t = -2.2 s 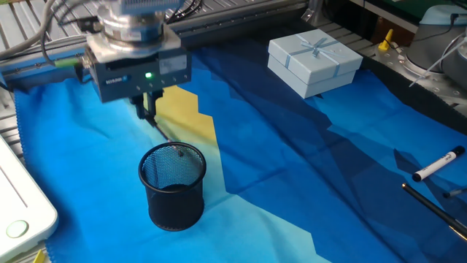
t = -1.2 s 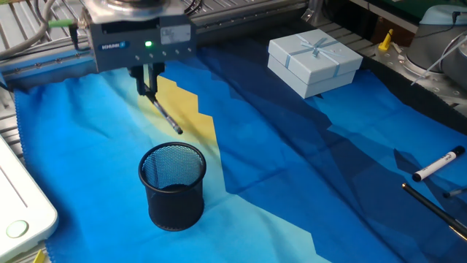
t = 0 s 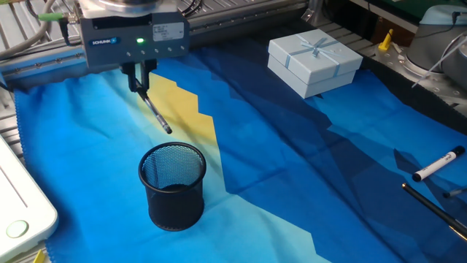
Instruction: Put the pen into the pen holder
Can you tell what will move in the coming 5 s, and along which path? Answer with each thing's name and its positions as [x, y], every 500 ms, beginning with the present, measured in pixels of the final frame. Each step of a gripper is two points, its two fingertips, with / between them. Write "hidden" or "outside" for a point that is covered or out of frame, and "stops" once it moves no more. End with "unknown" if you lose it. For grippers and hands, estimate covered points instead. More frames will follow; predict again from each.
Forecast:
black and clear pen: [154, 110] [157, 112] [156, 115] [155, 118] [155, 117] [153, 114] [139, 111] [127, 108] [129, 112] [132, 117] [140, 121]
gripper: [142, 88]/[137, 89] [145, 91]/[141, 91] [147, 96]/[142, 96] [144, 99]/[140, 100] [144, 96]/[140, 96] [141, 92]/[136, 93] [123, 81]/[118, 82] [111, 79]/[106, 80] [109, 81]/[104, 82] [117, 85]/[112, 86] [125, 87]/[121, 88]

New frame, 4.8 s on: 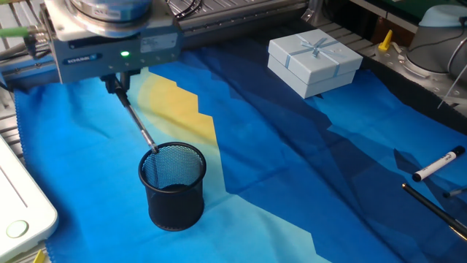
black and clear pen: [136, 121] [145, 121] [150, 123] [156, 126] [160, 125] [165, 123] [164, 125] [164, 129] [164, 129] [170, 131] [175, 133]
gripper: [120, 88]/[115, 89] [128, 87]/[124, 88] [136, 91]/[131, 92] [142, 90]/[137, 91] [146, 82]/[142, 83] [152, 81]/[147, 82] [151, 84]/[146, 85] [150, 86]/[145, 87] [149, 85]/[144, 86] [150, 85]/[146, 86] [154, 94]/[149, 95]

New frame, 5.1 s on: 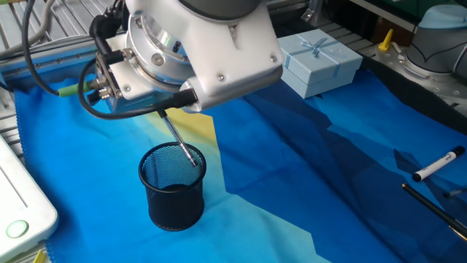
black and clear pen: [176, 134] [177, 131] [176, 140] [178, 148] [181, 158] [182, 163] [179, 167] [175, 172] stops
gripper: [154, 94]/[150, 96] [156, 91]/[151, 93] [157, 97]/[152, 99] [159, 101]/[154, 103] [162, 109]/[158, 111] [161, 117]/[156, 118] [173, 116]/[144, 125] [178, 102]/[148, 110] [195, 98]/[179, 98] [233, 90]/[229, 87] [225, 110]/[223, 106]

